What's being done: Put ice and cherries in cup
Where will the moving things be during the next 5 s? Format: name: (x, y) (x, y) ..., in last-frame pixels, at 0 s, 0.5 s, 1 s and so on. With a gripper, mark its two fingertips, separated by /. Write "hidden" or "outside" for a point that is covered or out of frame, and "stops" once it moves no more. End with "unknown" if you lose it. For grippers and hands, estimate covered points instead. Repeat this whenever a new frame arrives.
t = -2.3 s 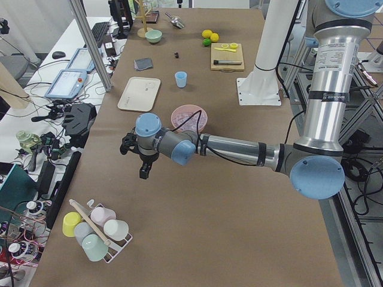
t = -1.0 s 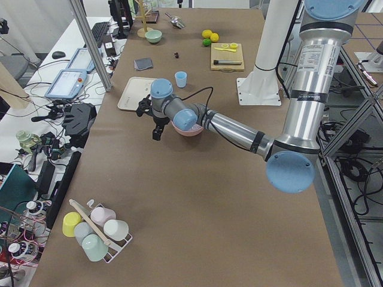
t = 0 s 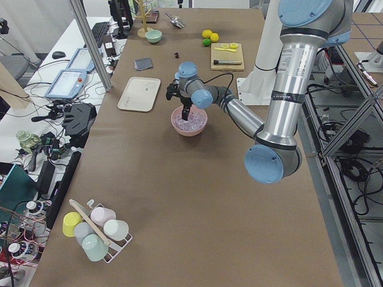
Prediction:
clear ice cube: (193, 127) (193, 127) (193, 127) (193, 127) (193, 127) (191, 124) (188, 118) (186, 110) (186, 95) (186, 80) (186, 72)
robot's left gripper: (188, 121)/(192, 109) (191, 125)/(195, 113) (193, 127)/(196, 116) (193, 129)/(196, 118) (193, 129)/(196, 120) (194, 130)/(196, 123) (194, 128)/(195, 125) (185, 108)/(186, 105) (182, 78)/(183, 75) (186, 73)/(187, 70) (185, 73)/(185, 70)

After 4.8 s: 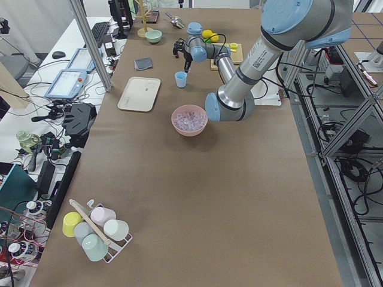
robot's left gripper: (186, 72)/(187, 70) (182, 74)/(183, 71) (179, 74)/(180, 72) (177, 74)/(179, 71) (173, 84)/(177, 73) (179, 109)/(183, 97) (181, 122)/(183, 110) (179, 125)/(182, 113) (181, 125)/(183, 114) (182, 126)/(185, 116) (184, 125)/(186, 116)

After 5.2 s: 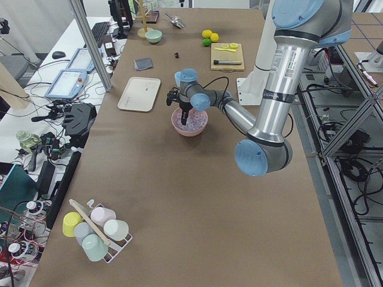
clear ice cube: (184, 124) (185, 123) (186, 121) (187, 118) (184, 107) (178, 87) (173, 72) hidden hidden hidden hidden
robot's left gripper: (184, 125)/(186, 117) (186, 123)/(187, 119) (186, 125)/(188, 117) (188, 122)/(189, 119) (183, 103)/(184, 101) (176, 79)/(177, 77) (172, 70)/(173, 68) (175, 69)/(176, 67) (178, 75)/(179, 72) (177, 76)/(179, 73) (173, 82)/(177, 73)

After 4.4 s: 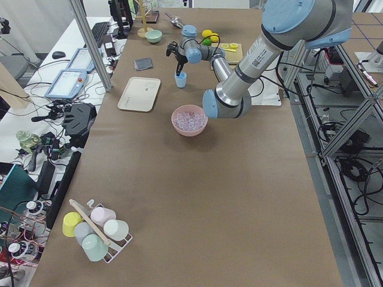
clear ice cube: (190, 129) (190, 129) (190, 129) (190, 129) (190, 129) (190, 129) (190, 129) (191, 127) (189, 116) (180, 93) (172, 77)
robot's left gripper: (178, 76)/(179, 73) (174, 78)/(178, 69) (176, 101)/(179, 91) (181, 121)/(184, 109) (185, 128)/(187, 116) (189, 130)/(190, 118) (190, 130)/(192, 119) (191, 128)/(193, 122) (191, 121)/(192, 115) (179, 90)/(181, 84) (172, 75)/(174, 70)

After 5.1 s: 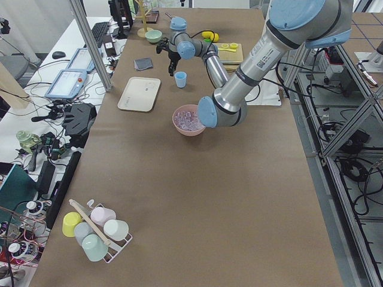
robot's left gripper: (172, 75)/(174, 70) (178, 76)/(180, 71) (178, 76)/(181, 72) (178, 76)/(181, 71) (174, 76)/(179, 67) (165, 87)/(170, 77) (158, 102)/(164, 91) (156, 107)/(162, 96) stops
robot's right gripper: (183, 6)/(182, 2) (184, 7)/(184, 3) (184, 7)/(184, 3) (184, 7)/(183, 3) (183, 7)/(182, 3) (180, 8)/(179, 6) (173, 24)/(172, 21) (169, 44)/(169, 39) (173, 53)/(172, 47) (176, 55)/(175, 48) (175, 58)/(174, 51)

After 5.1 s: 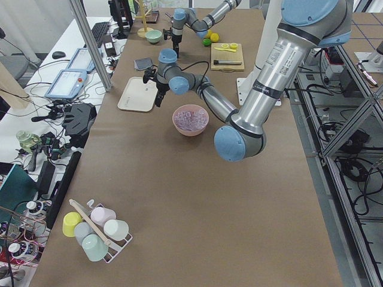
dark red cherries: (177, 55) hidden hidden hidden hidden (174, 47) hidden hidden hidden hidden hidden
robot's right gripper: (175, 57)/(174, 51) (175, 57)/(174, 51) (176, 57)/(175, 51) (176, 57)/(175, 53) (175, 56)/(175, 54) (174, 49)/(174, 48) (174, 49)/(174, 47) (176, 61)/(177, 59) (176, 71)/(176, 68) (177, 75)/(177, 73) (178, 78)/(179, 72)

